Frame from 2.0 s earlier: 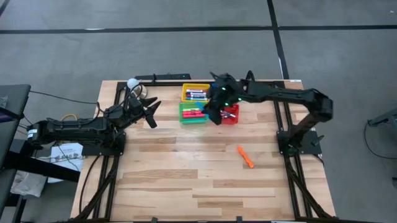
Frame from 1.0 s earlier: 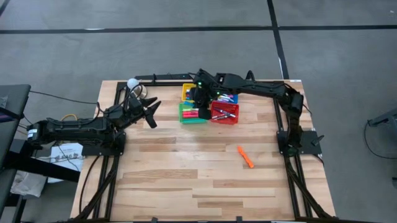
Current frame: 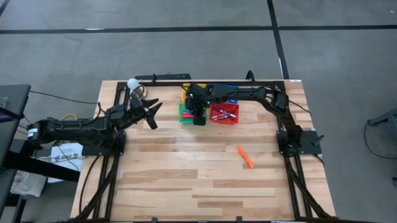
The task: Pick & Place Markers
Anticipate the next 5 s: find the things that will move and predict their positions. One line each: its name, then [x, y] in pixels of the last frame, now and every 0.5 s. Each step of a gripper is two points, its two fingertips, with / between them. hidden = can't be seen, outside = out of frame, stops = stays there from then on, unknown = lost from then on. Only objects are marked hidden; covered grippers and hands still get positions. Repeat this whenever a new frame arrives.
robot's right gripper: [191, 114]/[191, 112] [192, 115]/[192, 113] [193, 115]/[193, 113] [195, 114]/[194, 109] [224, 120]/[225, 115] [237, 142]/[240, 134] [243, 154]/[248, 147] [243, 159]/[249, 153] [245, 162]/[251, 156] [248, 159]/[251, 157] [247, 159]/[249, 158]

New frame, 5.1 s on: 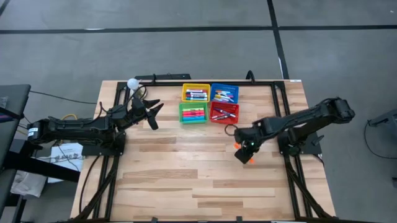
orange marker: [244, 153] [232, 139] [219, 124] [209, 114] [200, 106] [194, 103] [193, 107] [194, 111] stops
robot's right gripper: [245, 158]/[246, 156] [228, 141]/[228, 139] [219, 129]/[220, 127] [206, 118]/[206, 116] [198, 105]/[198, 103] [195, 106]/[195, 103] [193, 111]/[192, 109] [196, 114]/[196, 112] stops

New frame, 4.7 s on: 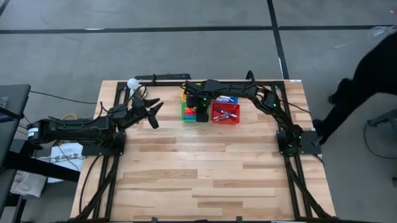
robot's left gripper: [161, 99]/[164, 102] [161, 99]/[164, 102] [161, 99]/[163, 102] [161, 98]/[163, 102] [161, 98]/[163, 102] [158, 98]/[161, 101] [159, 108]/[160, 112] stops
robot's right gripper: [198, 113]/[198, 110] [198, 114]/[198, 111] [198, 114]/[198, 111] [195, 107]/[195, 104] [192, 103]/[192, 100] [189, 109]/[189, 106] [187, 109]/[187, 106] [200, 89]/[200, 86] [214, 96]/[215, 93] [239, 105]/[240, 103] [251, 114]/[251, 111]

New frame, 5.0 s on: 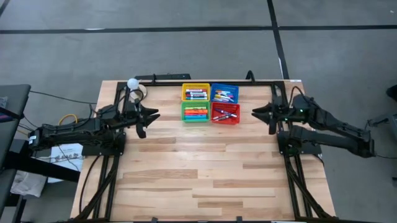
robot's left gripper: [159, 110]/[160, 114] [158, 109]/[159, 114] [159, 113]/[159, 117] [159, 115]/[159, 119] [162, 112]/[163, 116] [162, 112]/[162, 116] [157, 112]/[157, 117] [156, 124]/[155, 128] [155, 131]/[154, 136] [158, 133]/[157, 138] [159, 135]/[158, 139]

